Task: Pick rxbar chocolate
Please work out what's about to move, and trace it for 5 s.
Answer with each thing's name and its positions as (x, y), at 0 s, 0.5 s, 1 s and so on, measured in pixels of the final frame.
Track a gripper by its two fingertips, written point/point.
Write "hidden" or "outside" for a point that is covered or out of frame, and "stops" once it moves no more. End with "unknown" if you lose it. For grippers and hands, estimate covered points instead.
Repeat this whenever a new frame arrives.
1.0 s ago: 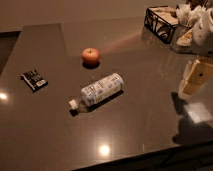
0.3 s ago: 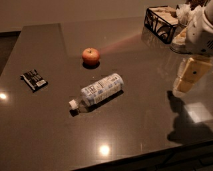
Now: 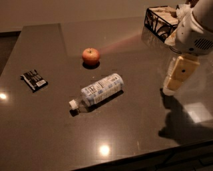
robot gripper: (168, 94)/(166, 43) (148, 96)/(150, 48) (124, 93)/(131, 48) (106, 89)/(116, 47) (99, 88)/(111, 47) (89, 87)/(103, 47) (70, 85)/(90, 49) (53, 86)/(78, 53) (42, 89)/(72, 60) (33, 93)/(65, 65) (28, 95)/(60, 66)

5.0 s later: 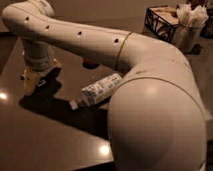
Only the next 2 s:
black rxbar chocolate bar: (34, 80) (34, 80) (34, 78) (34, 75) (35, 71)
robot gripper: (28, 95)/(60, 66) (26, 93)/(55, 67) (28, 89)/(51, 68) (31, 83)/(48, 68) (34, 78)/(44, 69)

